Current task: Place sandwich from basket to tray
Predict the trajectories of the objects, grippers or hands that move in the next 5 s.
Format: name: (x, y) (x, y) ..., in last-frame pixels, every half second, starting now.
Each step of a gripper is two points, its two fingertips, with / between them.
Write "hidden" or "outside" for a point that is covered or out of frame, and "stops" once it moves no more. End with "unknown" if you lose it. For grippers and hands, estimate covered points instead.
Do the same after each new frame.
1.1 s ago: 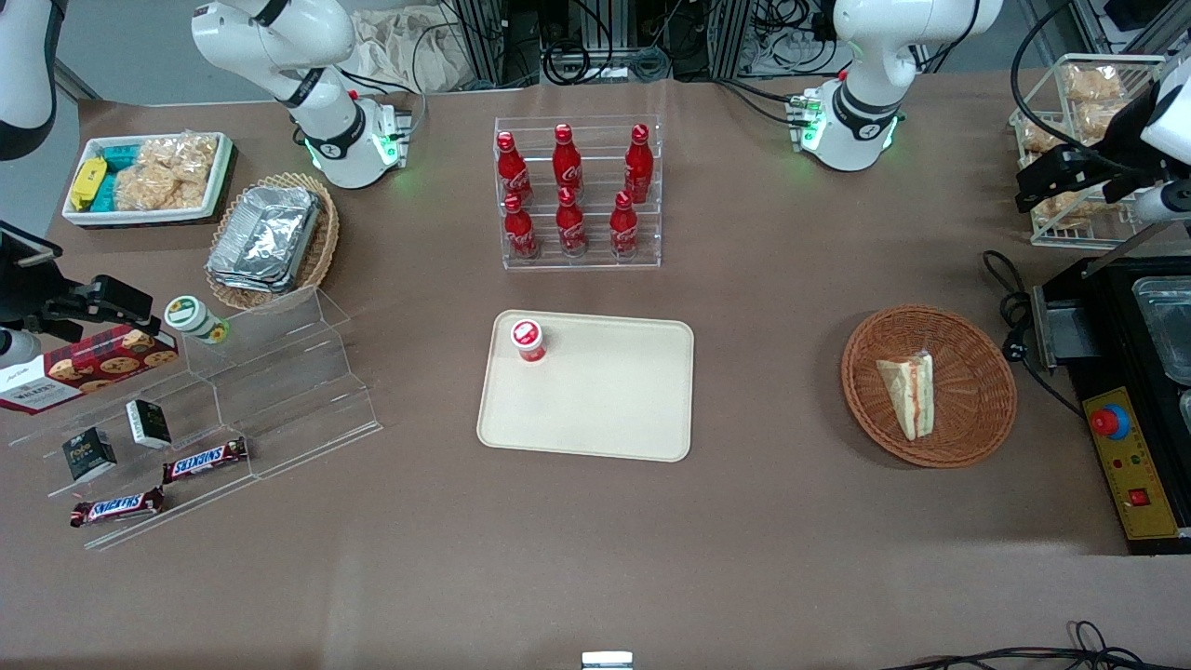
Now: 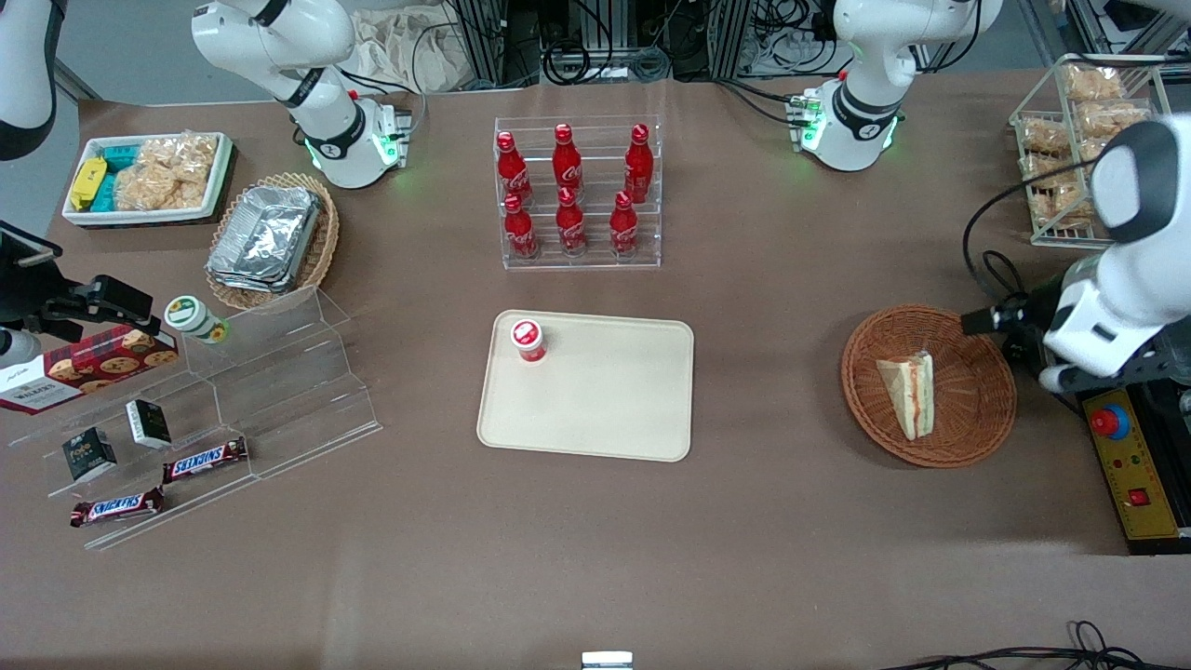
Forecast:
wrapped triangular sandwich: (908, 393) (908, 393) (908, 393) (914, 396) (988, 363) (898, 355) (808, 348) (718, 341) hidden hidden hidden
gripper: (966, 338)/(1028, 328) (912, 391)/(963, 379) (891, 403)/(936, 389) (908, 402)/(925, 397) (983, 366)/(995, 363) (1002, 248)/(1015, 246) (819, 211)/(832, 208) (712, 332)/(722, 328) (663, 372)/(671, 369) (657, 388)/(664, 385) (644, 405)/(673, 390)

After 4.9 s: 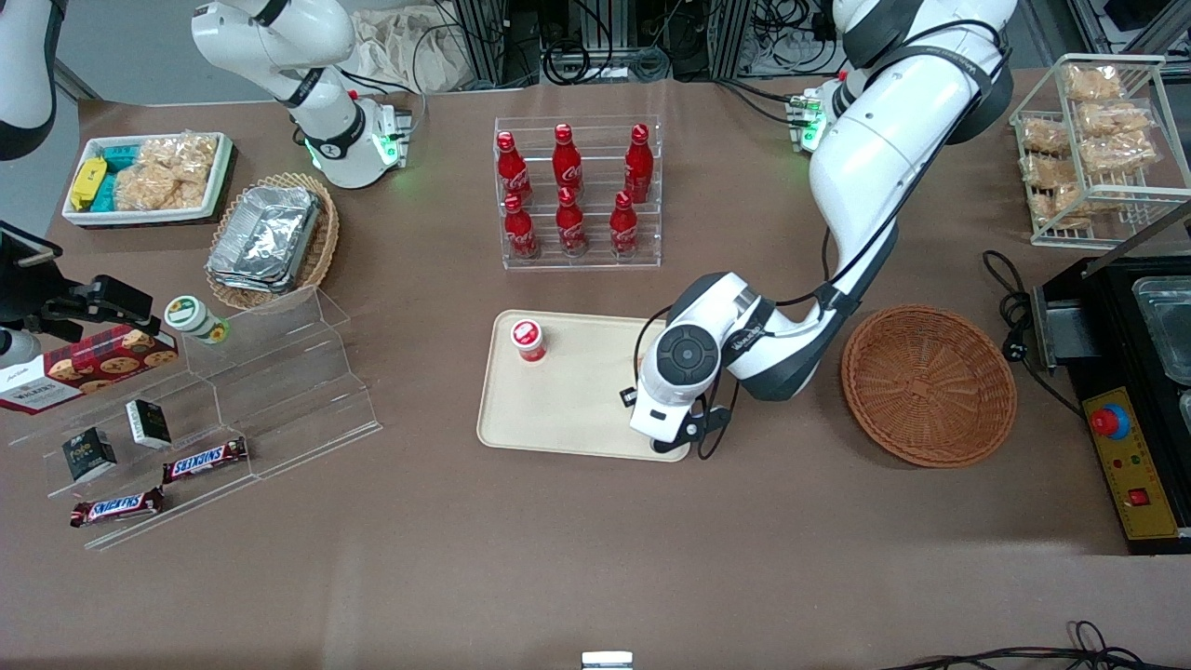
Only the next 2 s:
gripper: (646, 401)/(671, 389) (689, 407)/(737, 371) (799, 365)/(856, 327) (937, 323)/(1004, 298) (1006, 269)/(1078, 258)

